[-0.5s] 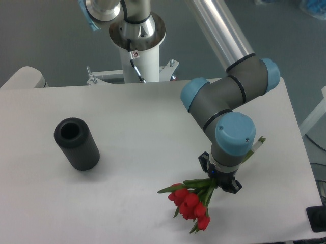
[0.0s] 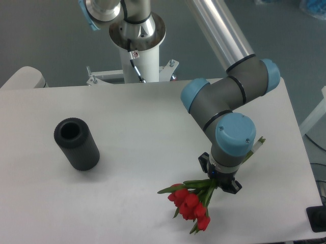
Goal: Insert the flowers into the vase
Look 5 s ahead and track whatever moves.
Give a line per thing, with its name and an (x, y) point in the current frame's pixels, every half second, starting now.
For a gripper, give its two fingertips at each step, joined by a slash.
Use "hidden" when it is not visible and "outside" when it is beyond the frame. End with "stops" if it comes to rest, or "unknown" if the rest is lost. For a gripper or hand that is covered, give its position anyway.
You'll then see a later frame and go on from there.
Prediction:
red tulip bouquet: (203, 193) (184, 196) (164, 200) (139, 196) (105, 178) (76, 139) (56, 111) (28, 96) (29, 102) (29, 108) (37, 113)
gripper: (215, 183)/(215, 183) (213, 184)/(213, 184) (188, 189)/(188, 189) (152, 188)/(152, 188) (117, 175)/(117, 175) (82, 147)/(82, 147) (65, 123)/(65, 123) (30, 107)/(30, 107) (28, 117)/(28, 117) (33, 122)/(33, 122) (42, 125)/(42, 125)

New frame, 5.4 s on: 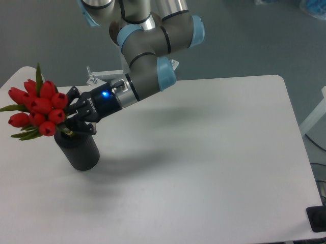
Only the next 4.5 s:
red tulip bouquet: (45, 114) (52, 117) (58, 124) (60, 128) stops
gripper: (52, 129)/(51, 125) (63, 138)/(55, 116) (80, 144)/(68, 116) (101, 145)/(85, 118) (139, 147)/(119, 123) (169, 163)/(147, 140) (206, 173)/(180, 154) (227, 178)/(202, 159) (227, 176)/(205, 156) (226, 175)/(205, 154)

